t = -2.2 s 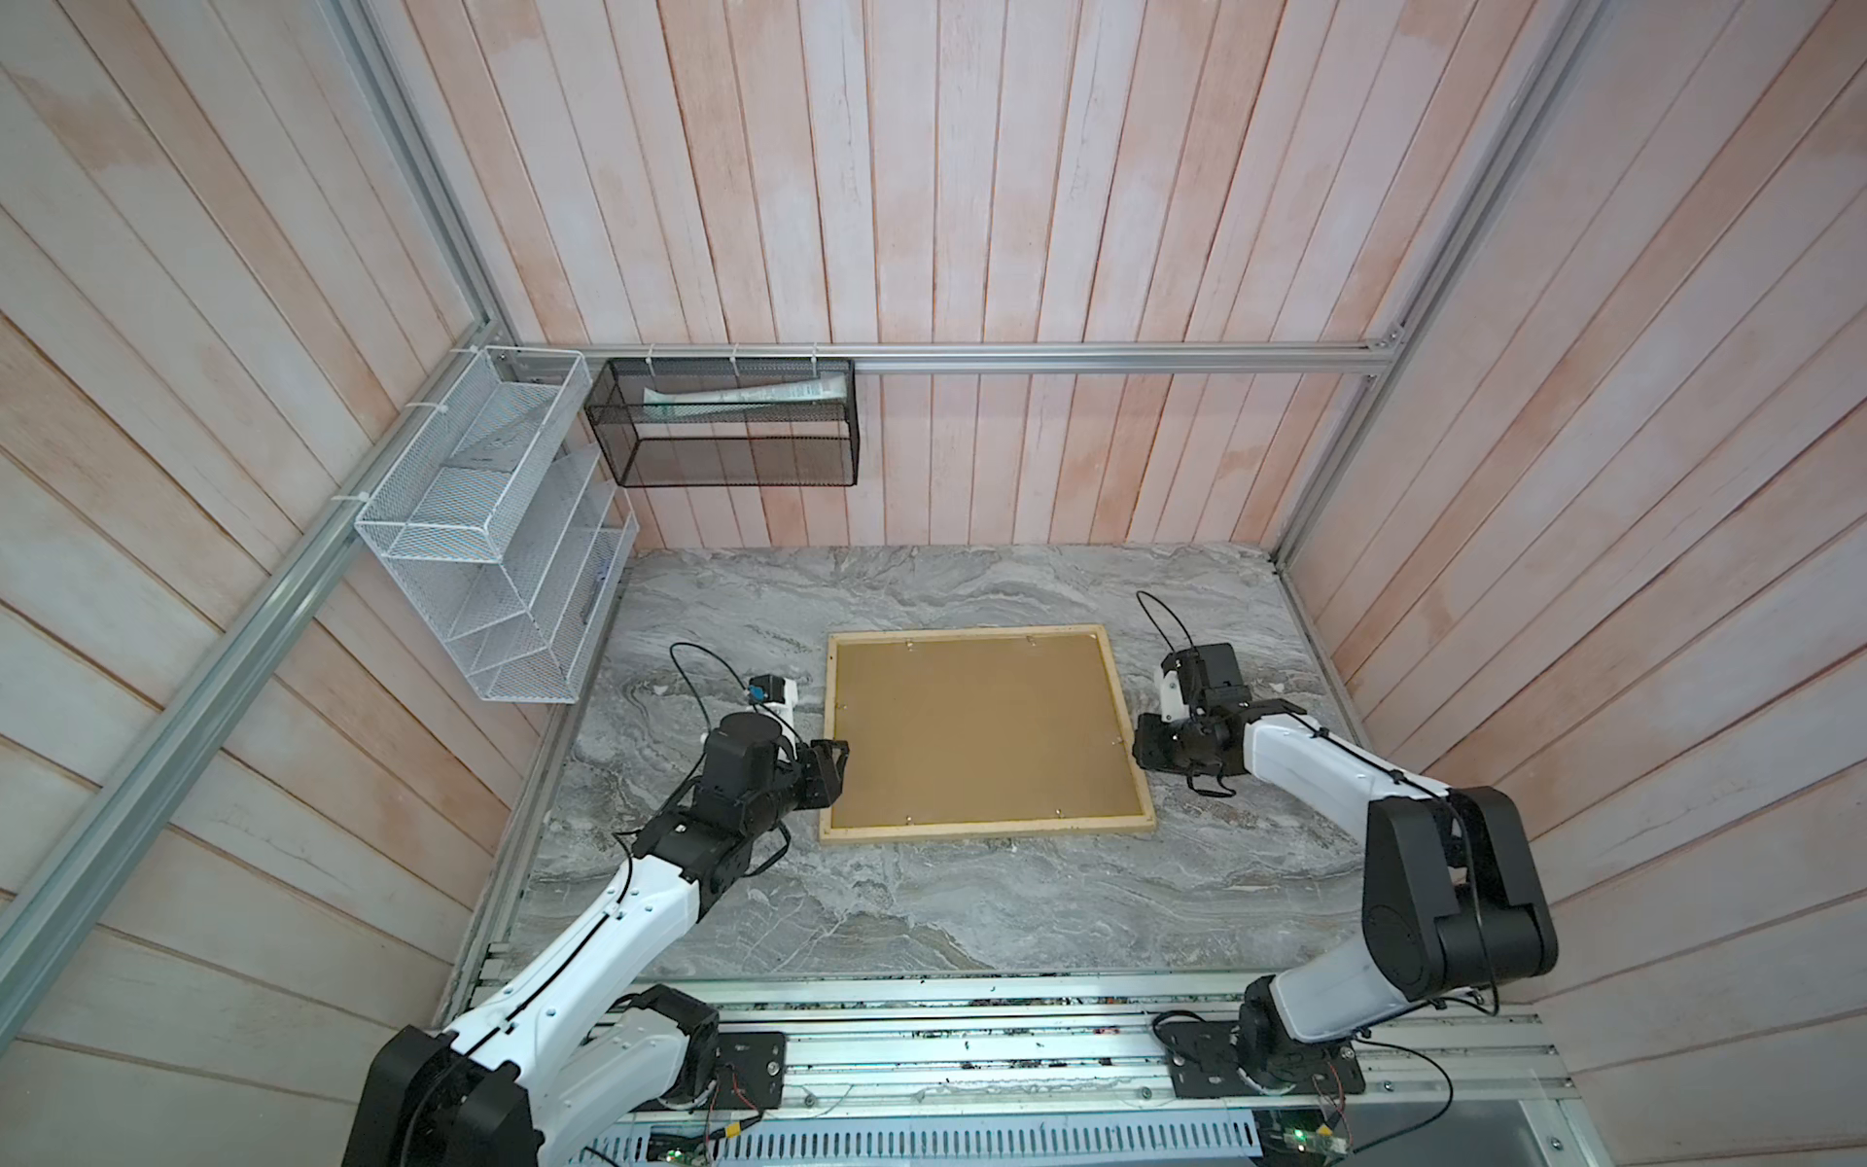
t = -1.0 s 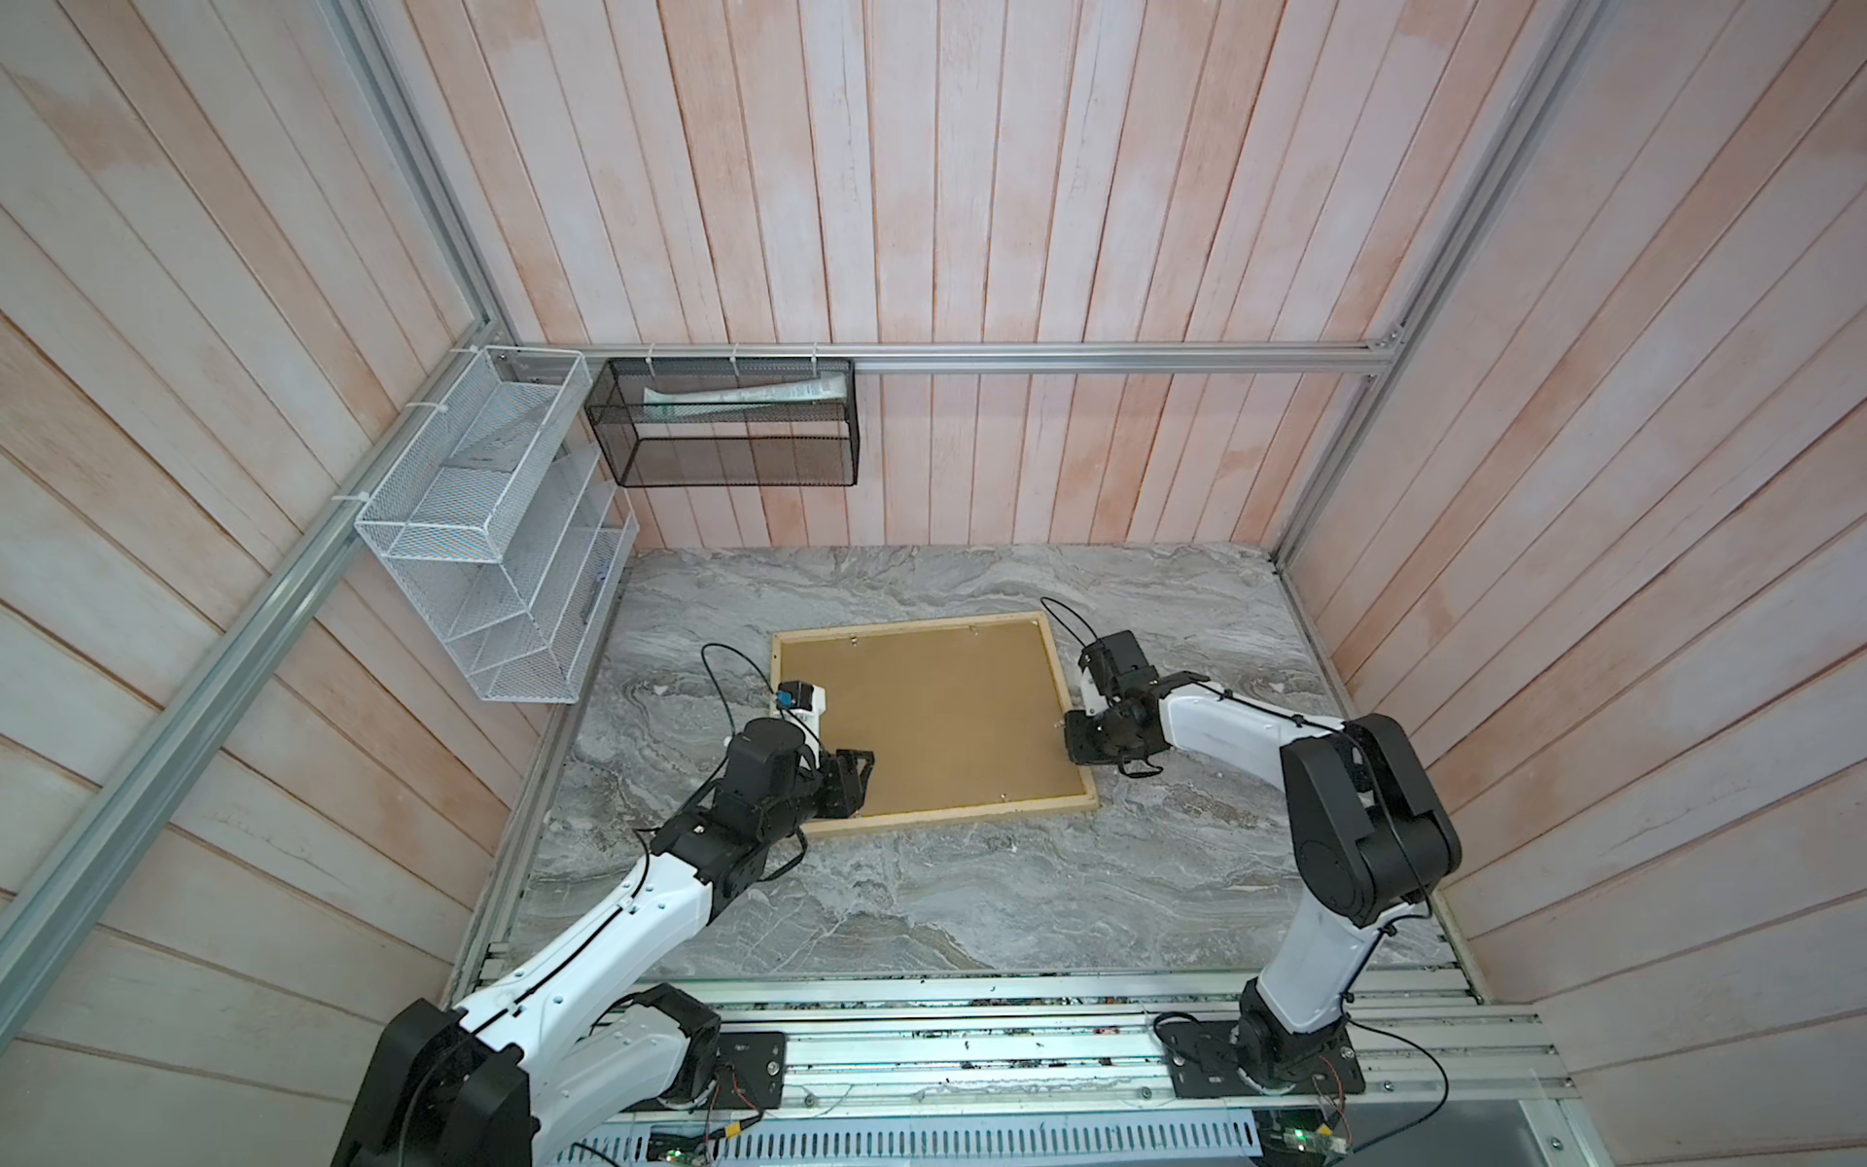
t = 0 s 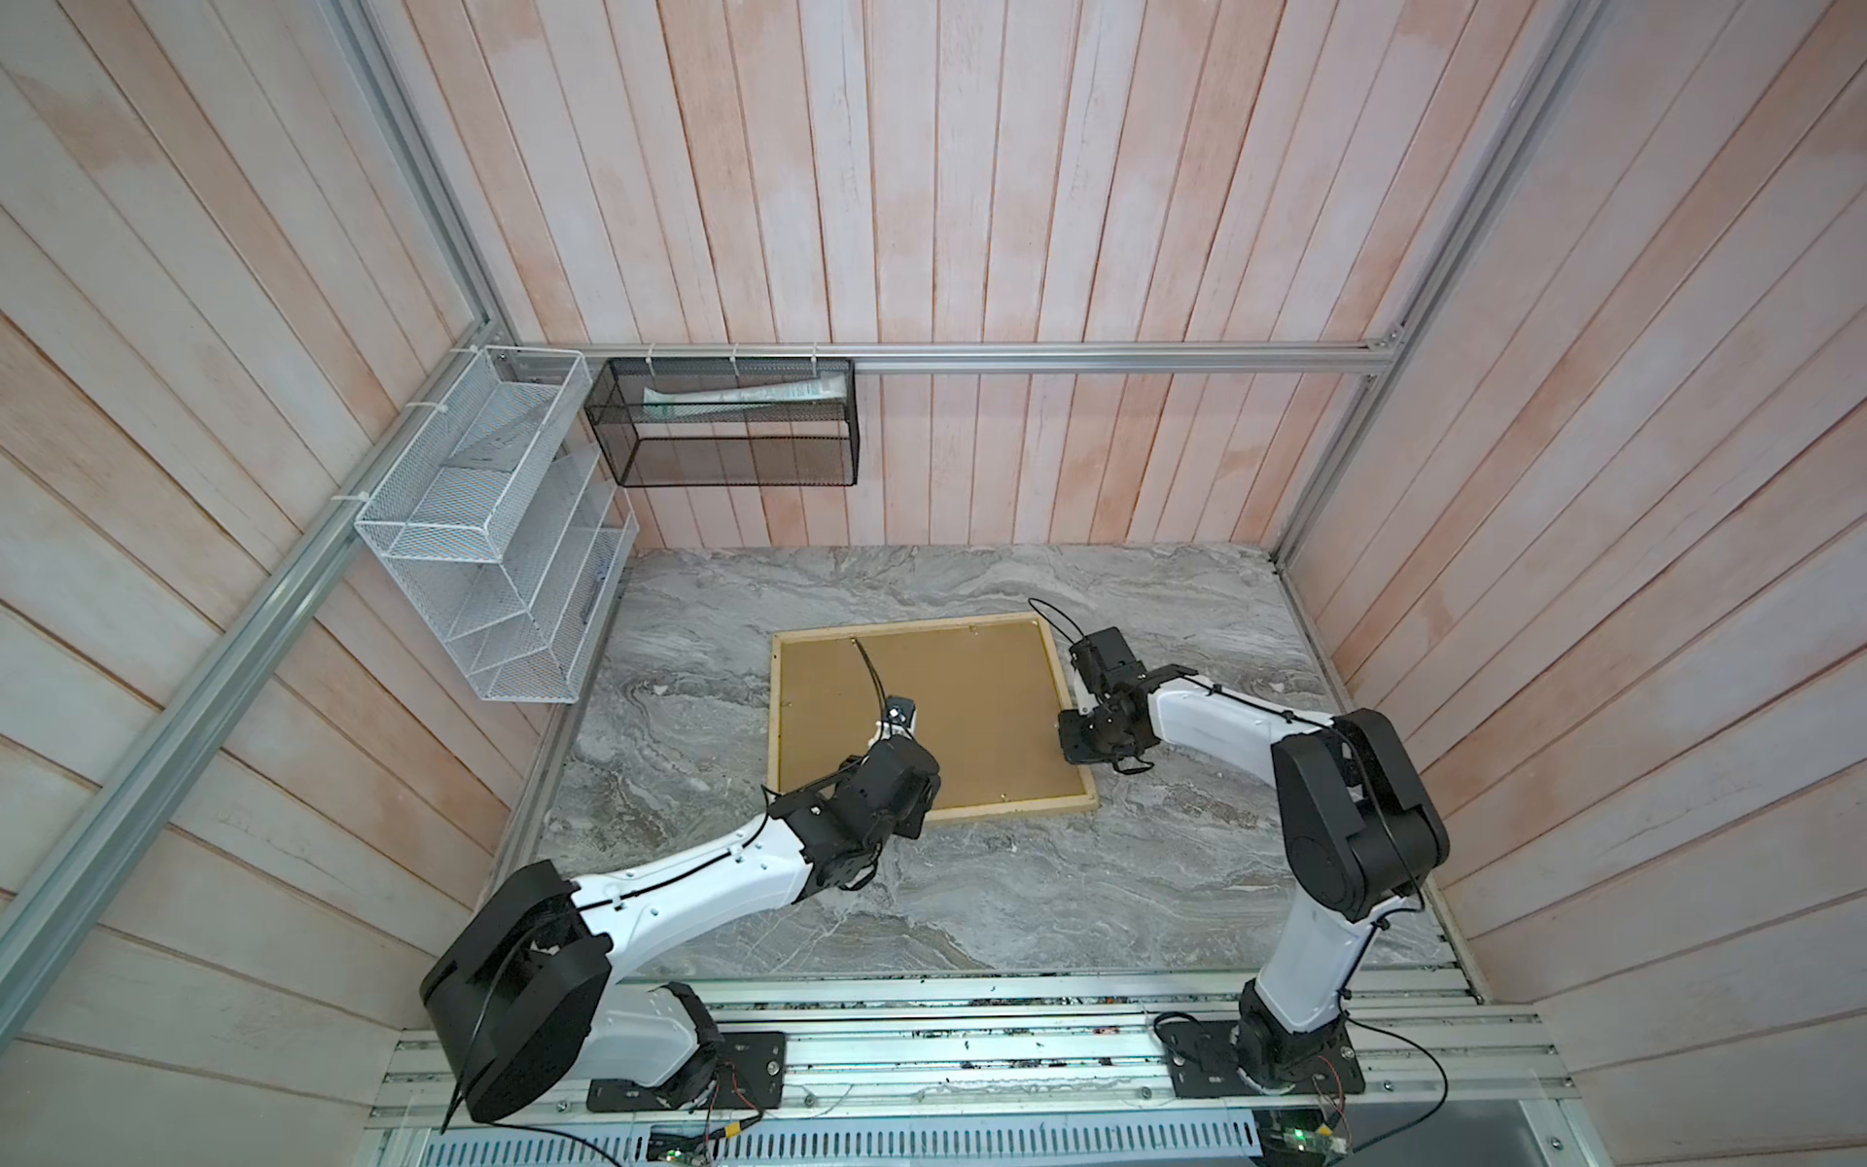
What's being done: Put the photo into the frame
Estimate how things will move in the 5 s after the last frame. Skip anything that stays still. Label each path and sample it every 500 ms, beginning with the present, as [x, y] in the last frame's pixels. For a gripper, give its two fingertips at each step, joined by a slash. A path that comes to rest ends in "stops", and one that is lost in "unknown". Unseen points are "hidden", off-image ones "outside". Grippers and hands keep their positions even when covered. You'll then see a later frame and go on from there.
wooden picture frame with photo: [922, 718] [924, 716] [932, 705] [947, 698] [952, 697] [955, 697] [958, 696] [962, 695] [957, 686] [950, 671] [947, 641]
robot's left gripper: [879, 768]/[918, 778] [929, 790]/[966, 807] [972, 816]/[1007, 846] [971, 806]/[1003, 838] [983, 792]/[1007, 823] [975, 770]/[997, 796] [977, 765]/[993, 785] [985, 769]/[992, 780] [975, 771]/[981, 783] [993, 730]/[1001, 744] [993, 683]/[1004, 697]
robot's right gripper: [1075, 750]/[1084, 750] [1077, 748]/[1085, 747] [1090, 726]/[1098, 725] [1110, 700]/[1118, 699] [1113, 697]/[1122, 696] [1117, 693]/[1126, 691] [1120, 694]/[1129, 693] [1123, 689]/[1132, 688] [1225, 650]/[1259, 657] [1245, 663]/[1278, 672] [1239, 665]/[1272, 674]

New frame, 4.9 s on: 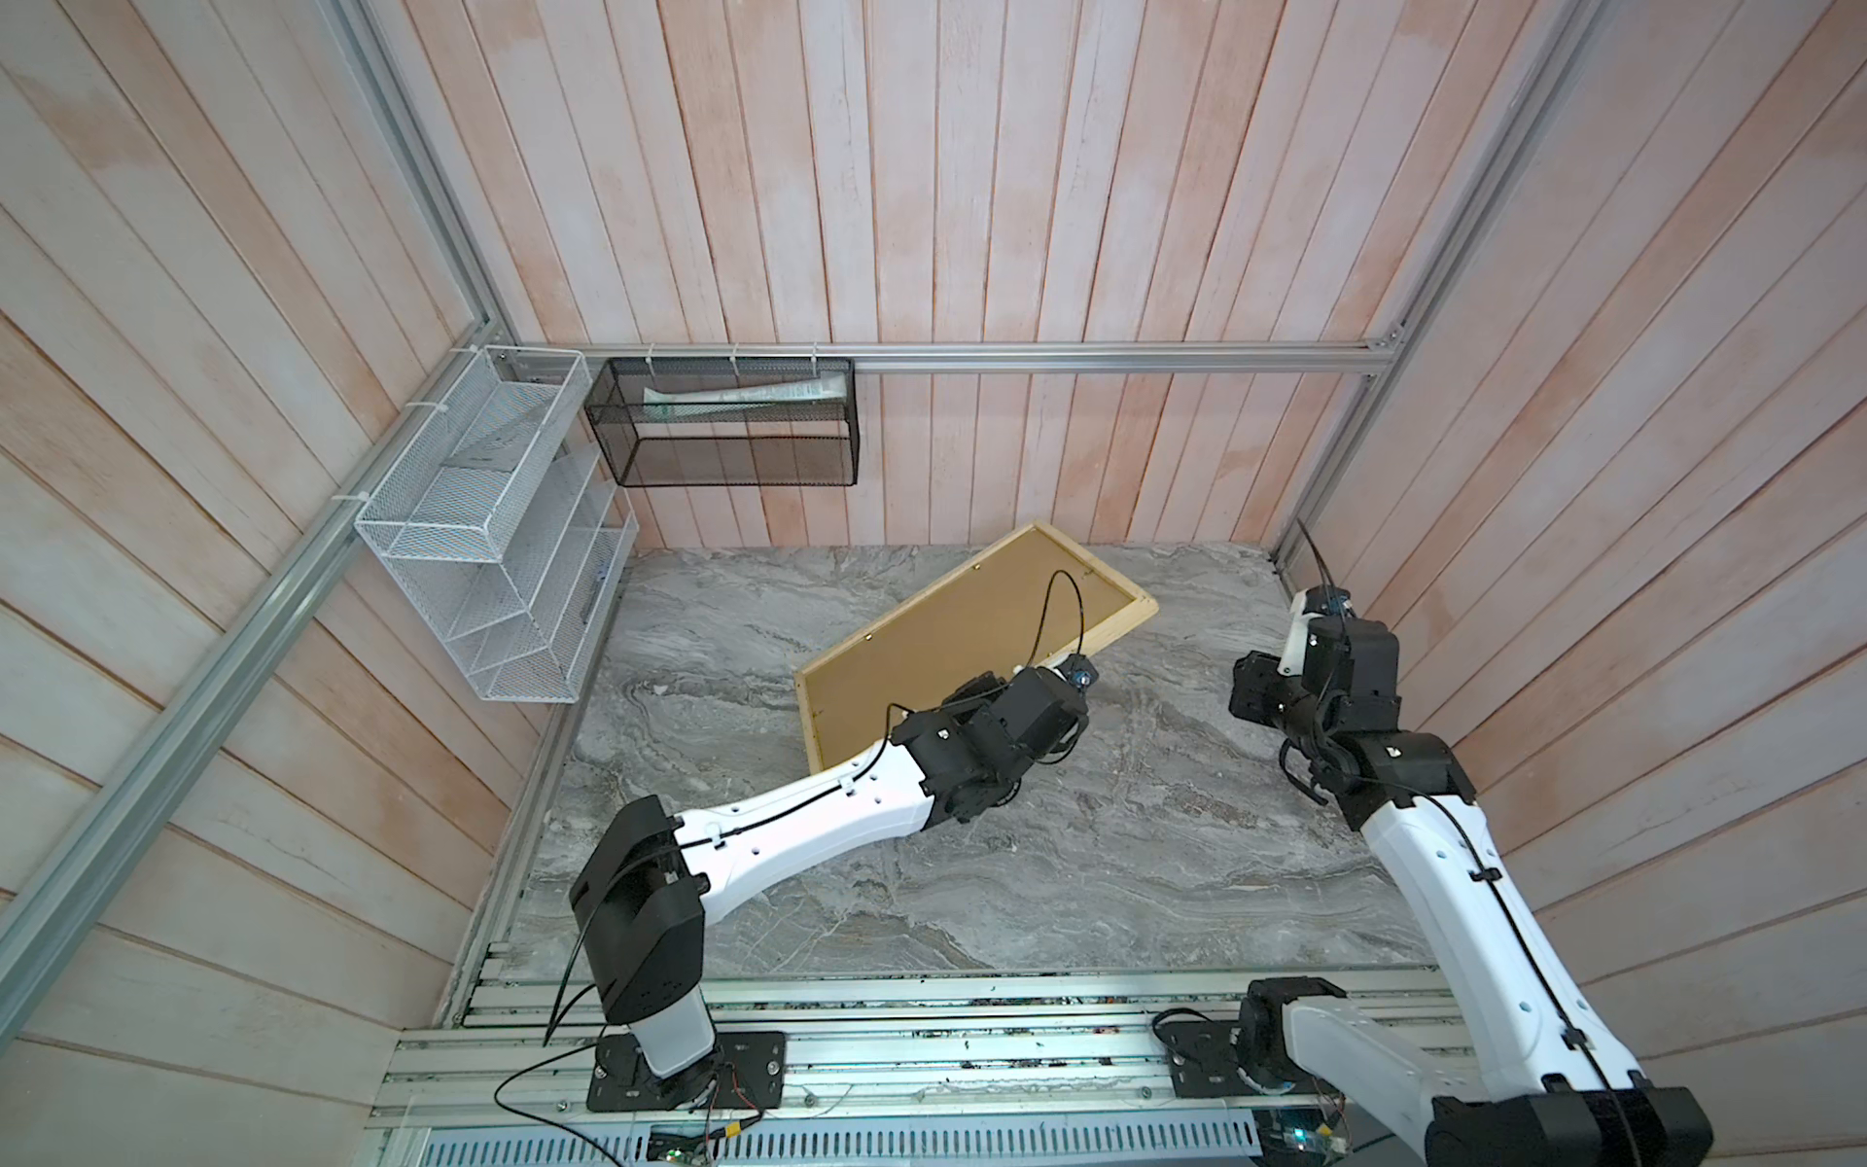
wooden picture frame with photo: [948, 648] [945, 616] [952, 596] [980, 616] [970, 653] [950, 693] [946, 711] [951, 717] [953, 728] stops
robot's left gripper: [995, 689]/[1005, 703] [983, 660]/[995, 673] [956, 583]/[972, 592] [973, 558]/[987, 561] [922, 596]/[932, 592] [880, 622]/[887, 615] [870, 644]/[877, 635] [867, 657]/[879, 641] [859, 674]/[875, 656] [854, 712]/[874, 695] [844, 722]/[867, 705]
robot's right gripper: [1240, 665]/[1274, 674] [1234, 666]/[1266, 675] [1226, 669]/[1258, 678] [1216, 676]/[1247, 685] [1208, 677]/[1238, 686] [1198, 681]/[1227, 689] [1195, 683]/[1224, 691] [1192, 684]/[1221, 693] [1171, 697]/[1198, 706] [1151, 712]/[1176, 720] [1141, 714]/[1165, 722]

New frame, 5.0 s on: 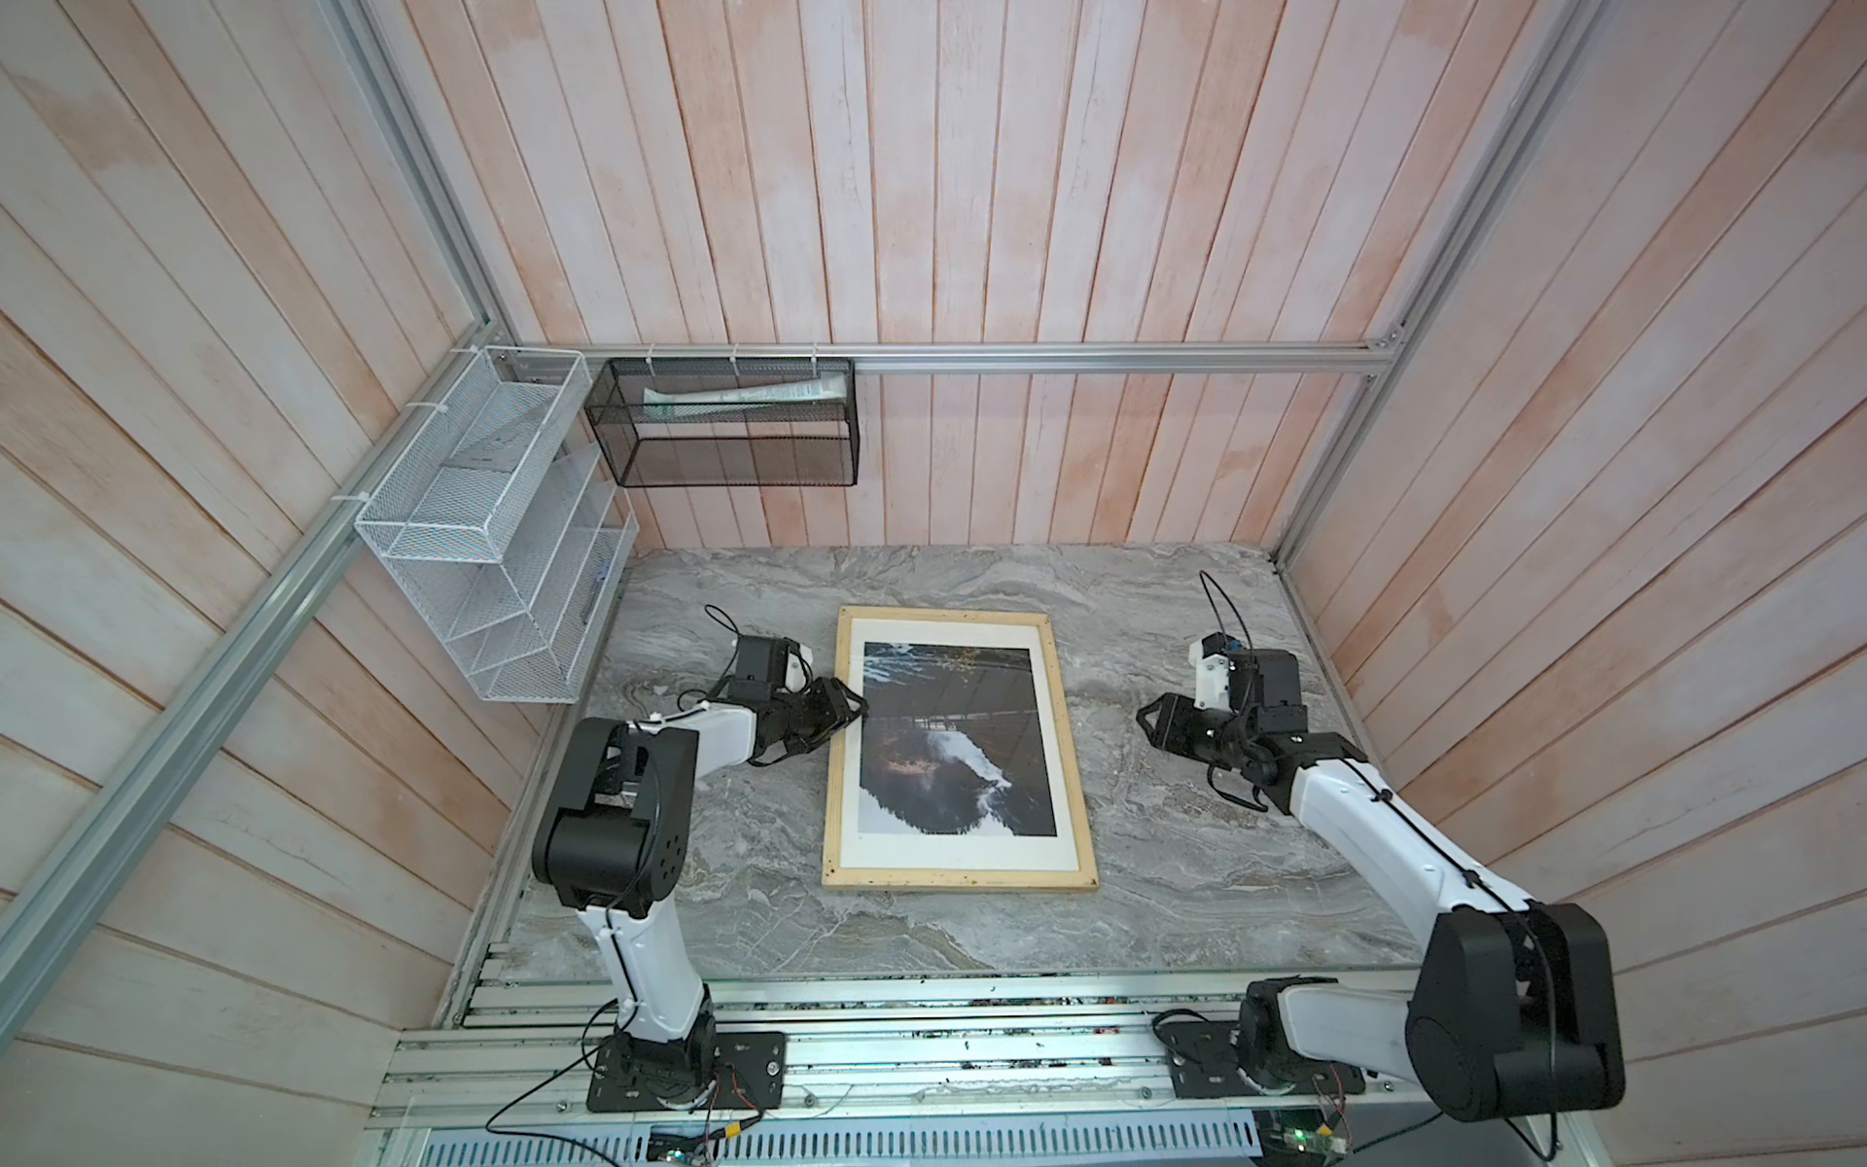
robot's left gripper: [844, 722]/[867, 705] [841, 727]/[864, 711] [835, 724]/[859, 708] [826, 726]/[852, 711] [791, 725]/[817, 712] [790, 785]/[810, 777] [807, 813]/[823, 807] [840, 830]/[854, 826] [883, 842]/[898, 840] [908, 838]/[921, 837] [851, 772]/[864, 769]
robot's right gripper: [1141, 714]/[1165, 722] [1132, 718]/[1157, 725] [1130, 719]/[1154, 725] [1128, 722]/[1152, 729] [1122, 720]/[1139, 725] [1112, 711]/[1114, 711] [1096, 689]/[1096, 689] [1065, 663]/[1065, 663] [1010, 633]/[1011, 633] [944, 649]/[944, 649] [1033, 648]/[1033, 648]

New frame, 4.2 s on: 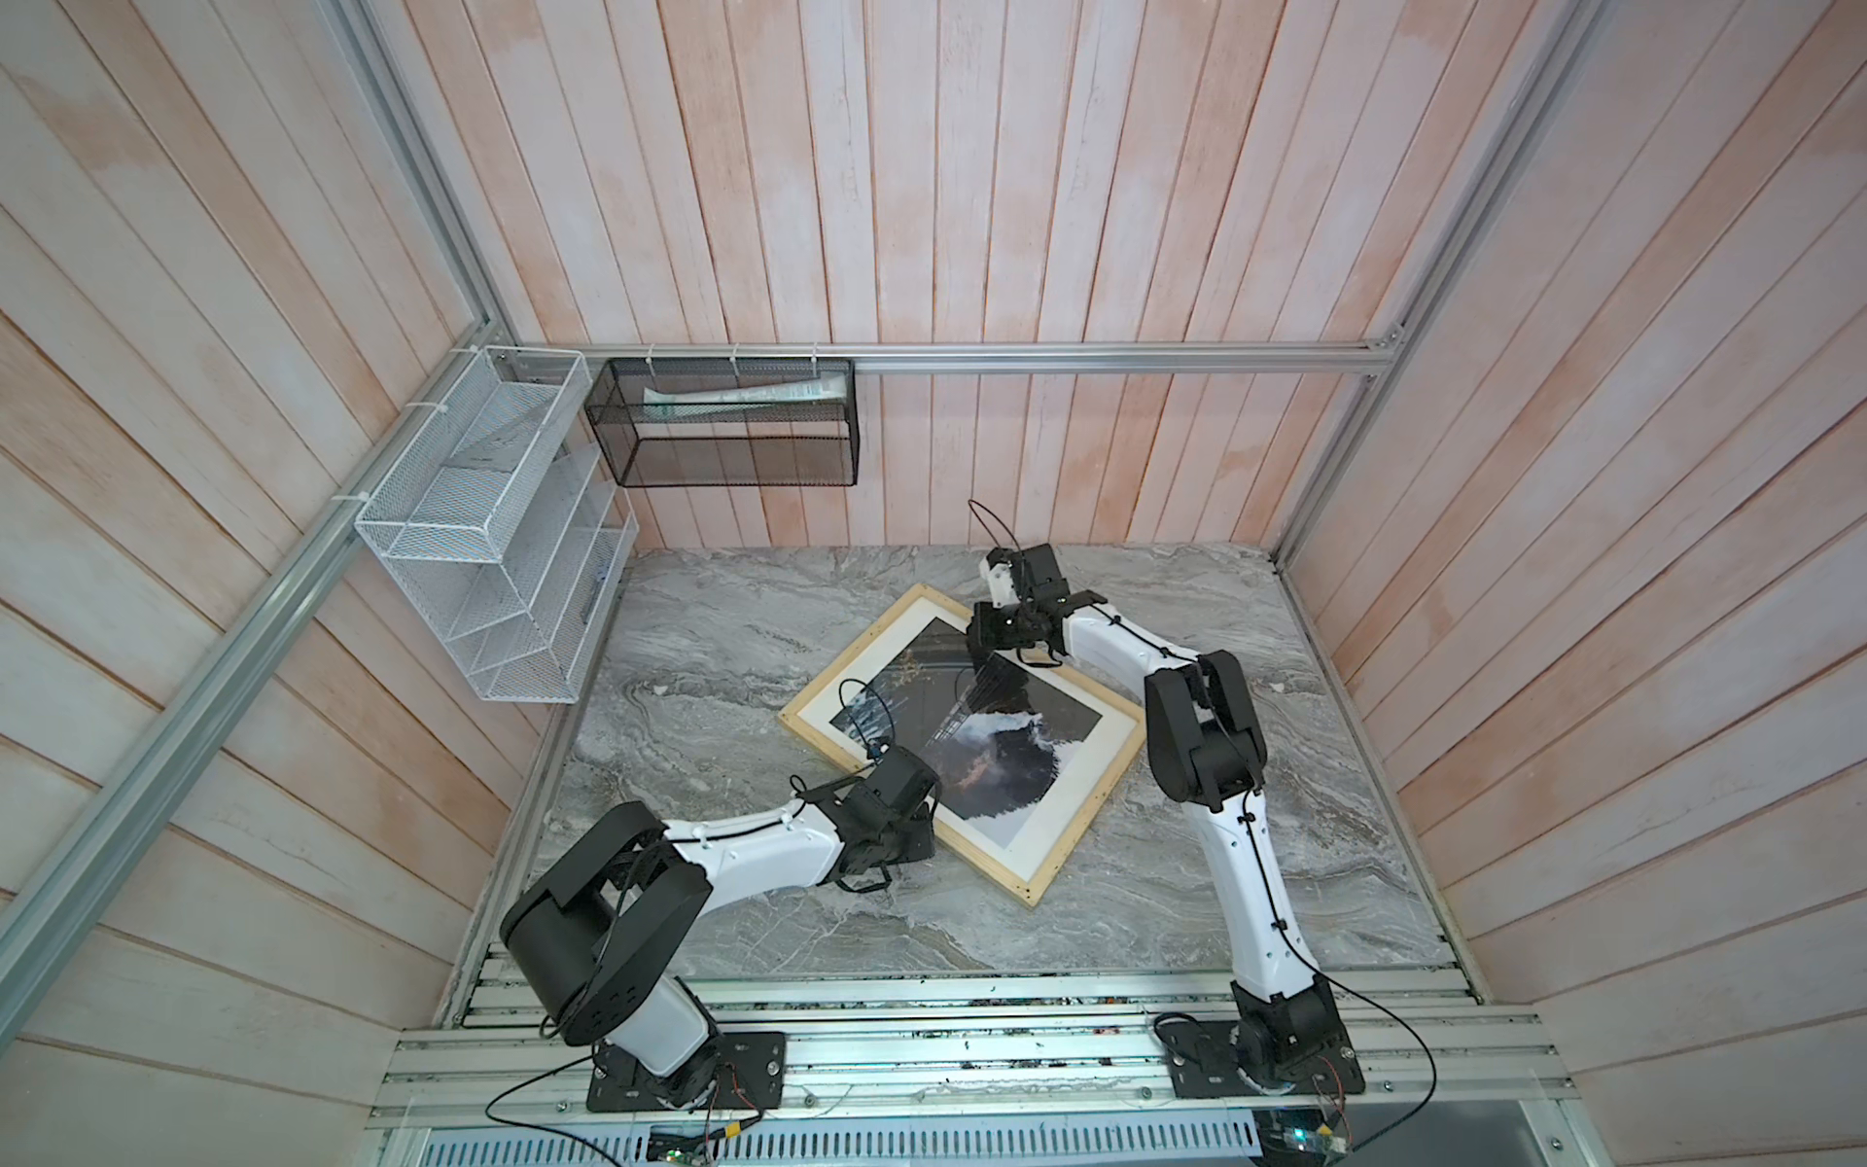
wooden picture frame with photo: [969, 732] [969, 732] [969, 732] [969, 732] [969, 732] [972, 732] [981, 725] [994, 713] [1006, 716] [1015, 717] [1021, 718]
robot's left gripper: [907, 838]/[920, 836] [897, 835]/[910, 834] [811, 734]/[823, 730] [774, 698]/[783, 695] [776, 699]/[784, 696] [779, 702]/[787, 699] [798, 734]/[806, 731] [843, 805]/[851, 804] [936, 856]/[944, 856] [868, 775]/[891, 772] [836, 677]/[862, 672]
robot's right gripper: [966, 632]/[966, 632] [977, 648]/[977, 648] [1075, 677]/[1075, 677] [1151, 754]/[1151, 754] [1148, 773]/[1148, 773] [1141, 778]/[1142, 778] [1138, 739]/[1138, 739] [1133, 684]/[1133, 684] [1087, 672]/[1087, 672] [1121, 664]/[1132, 668] [1140, 720]/[1166, 733]

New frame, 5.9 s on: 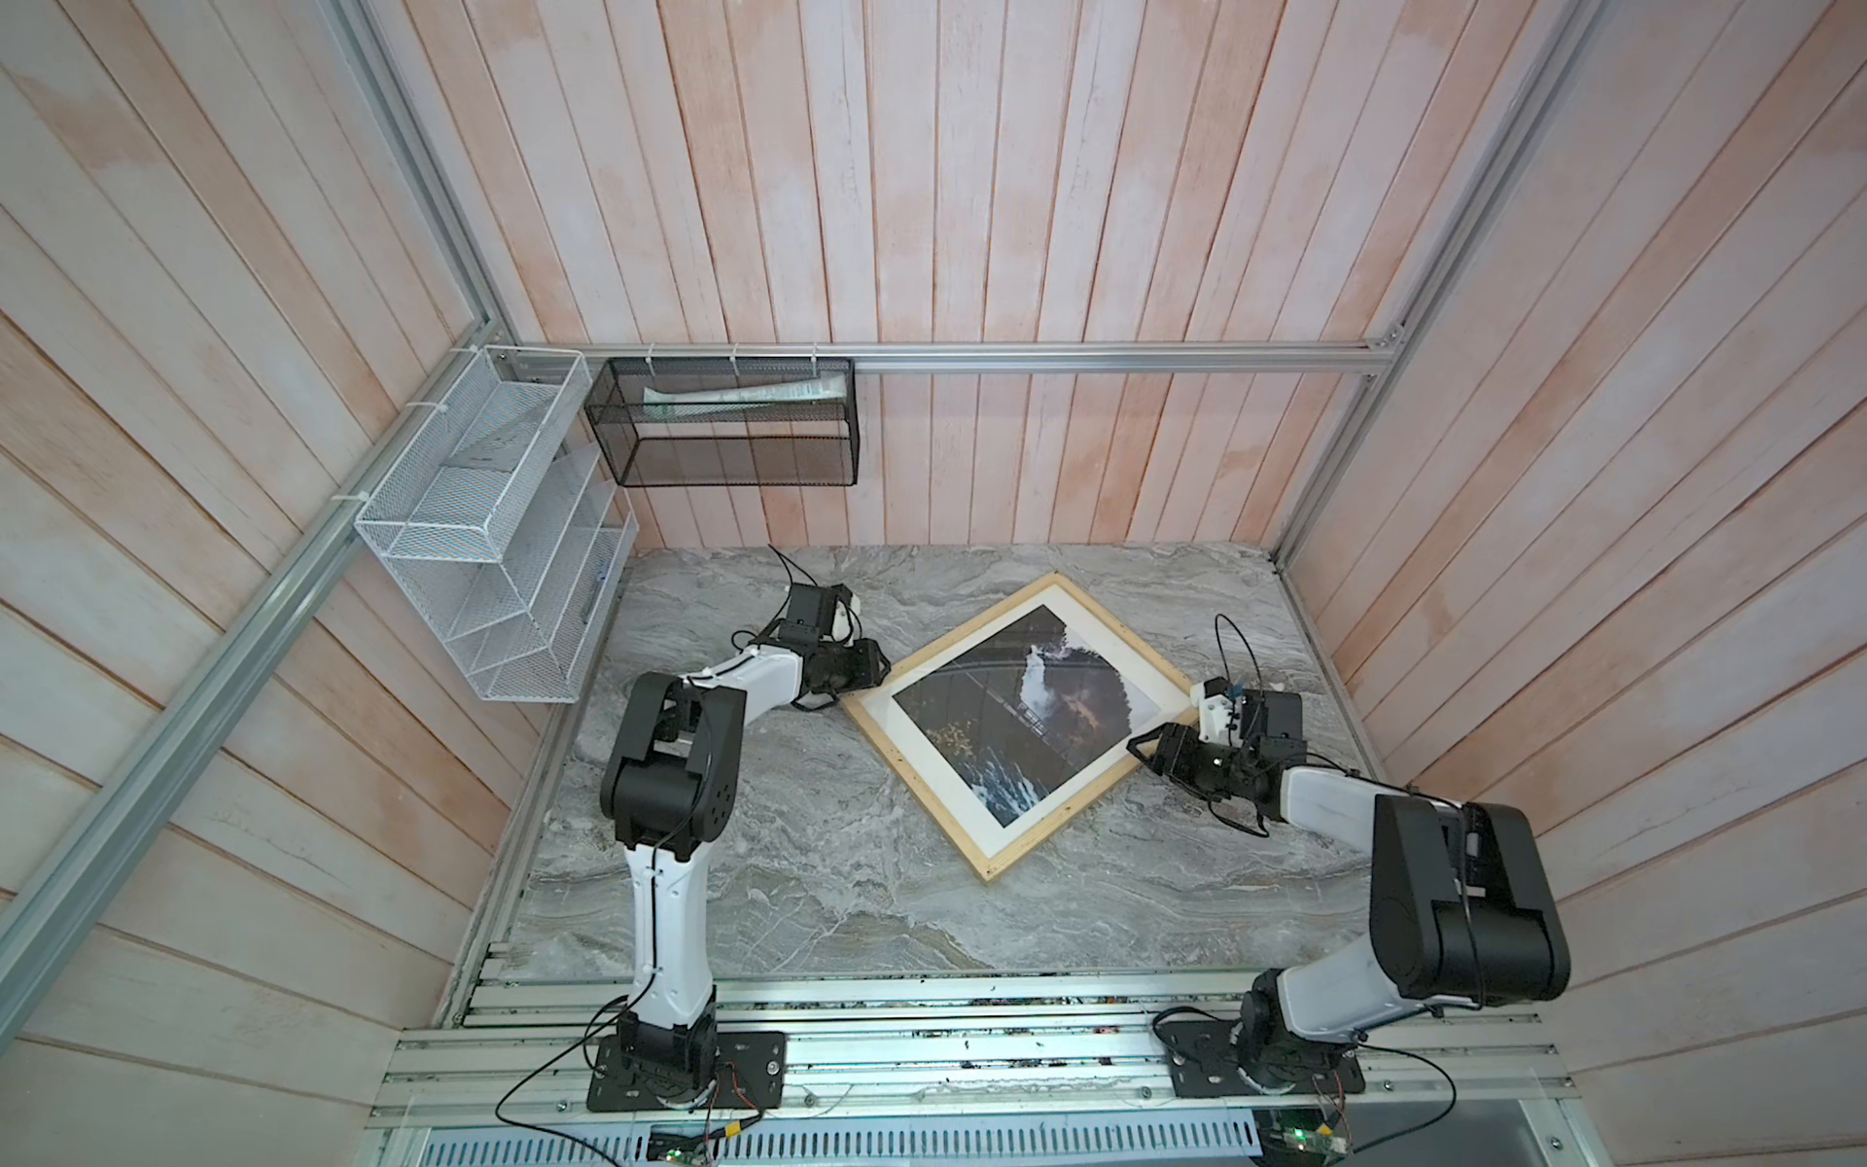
wooden picture frame with photo: [1021, 718] [1021, 722] [1012, 726] [974, 727] stops
robot's left gripper: [866, 671]/[889, 667] [862, 693]/[884, 688] [867, 757]/[890, 752] [851, 789]/[876, 782] [837, 787]/[864, 778] [796, 757]/[831, 745] [773, 720]/[819, 707] [759, 702]/[829, 687] [747, 705]/[818, 693] [646, 716]/[716, 687] [652, 728]/[721, 705]
robot's right gripper: [1131, 745]/[1156, 761] [1126, 745]/[1149, 762] [1110, 729]/[1132, 745] [1065, 715]/[1087, 728] [1062, 713]/[1084, 726] [1100, 684]/[1123, 697] [1136, 665]/[1172, 676] [1172, 650]/[1237, 671] [1183, 667]/[1249, 688] [1206, 669]/[1277, 690] [1209, 669]/[1280, 691]

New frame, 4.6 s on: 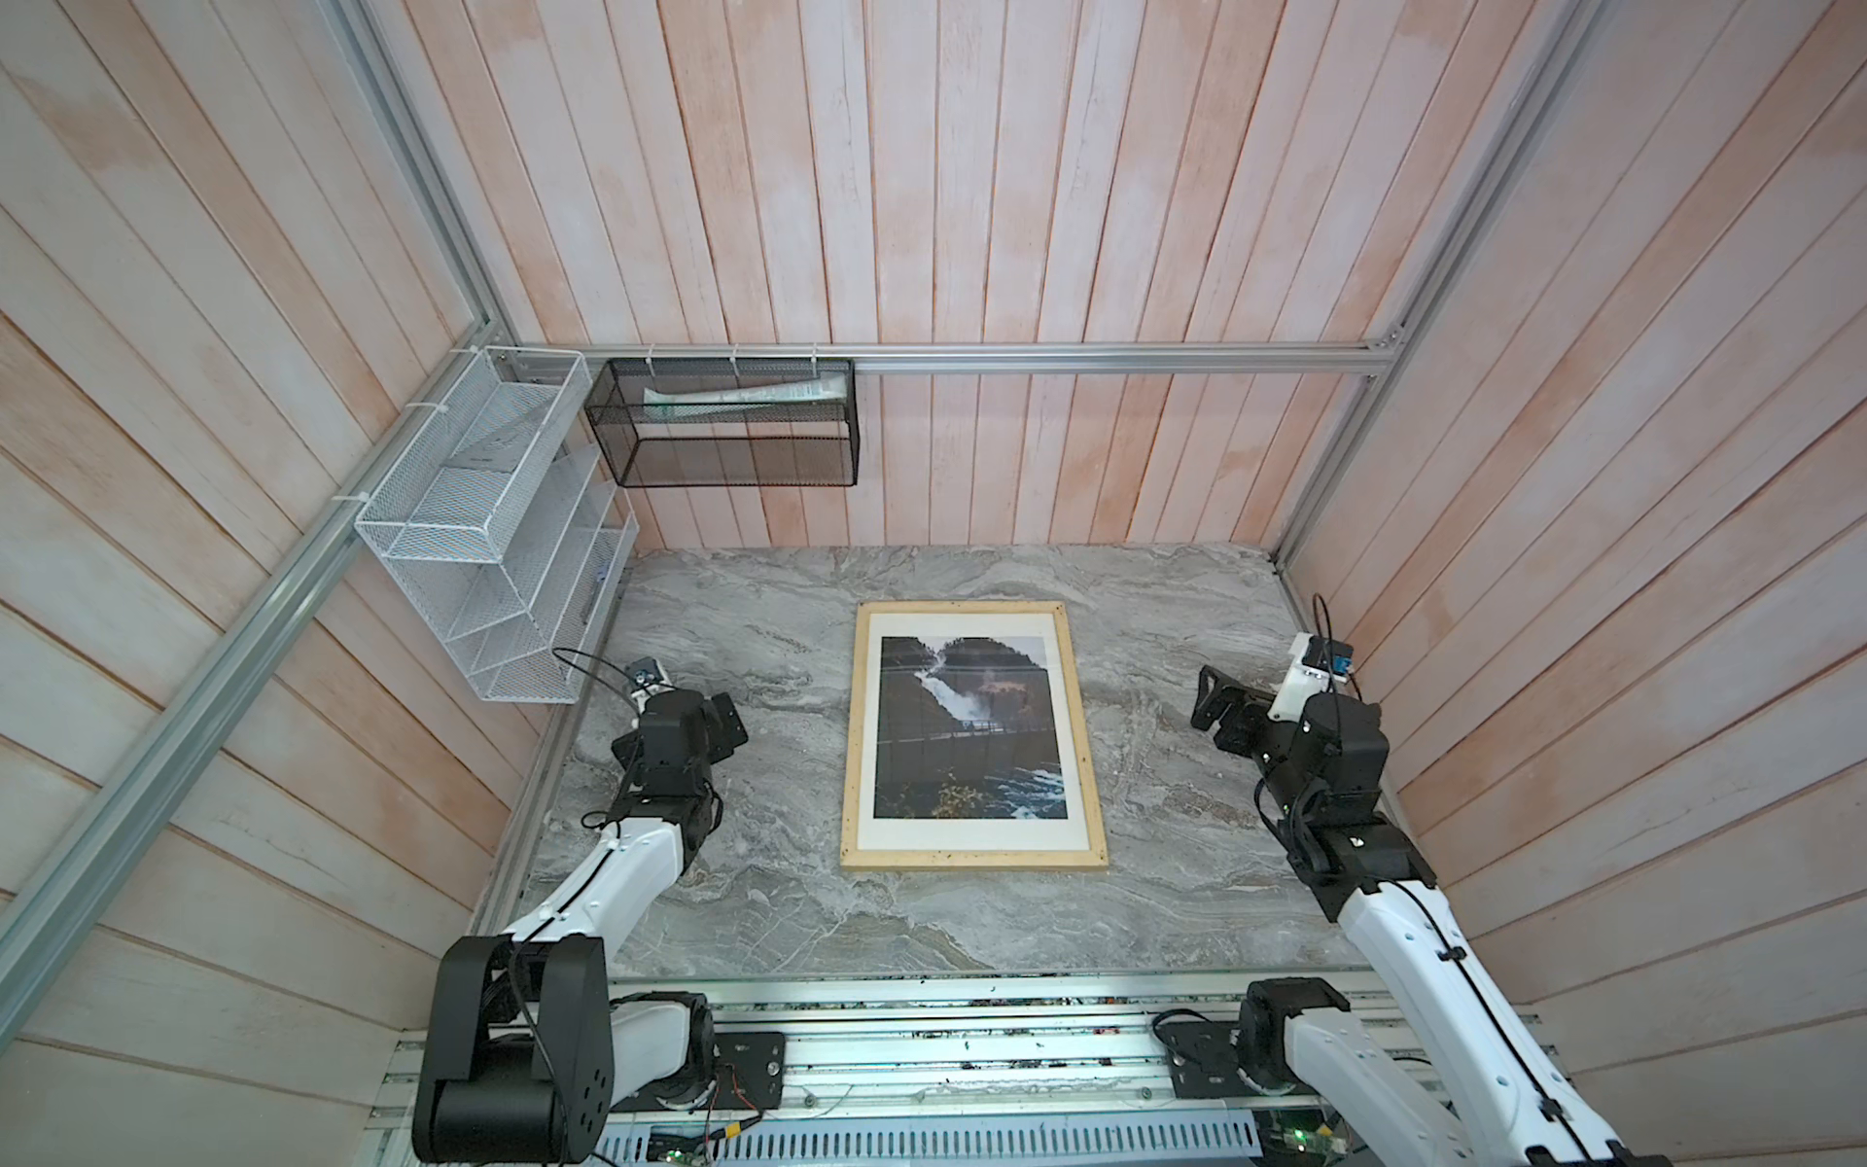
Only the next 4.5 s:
robot's left gripper: [645, 729]/[714, 699] [656, 745]/[727, 727] [672, 723]/[743, 713] [667, 716]/[737, 703] [667, 716]/[737, 703] [681, 708]/[751, 701] stops
robot's right gripper: [1209, 669]/[1280, 691] [1208, 670]/[1279, 692] [1204, 672]/[1275, 693] [1197, 725]/[1269, 740] [1194, 718]/[1268, 726] [1204, 704]/[1275, 717] stops

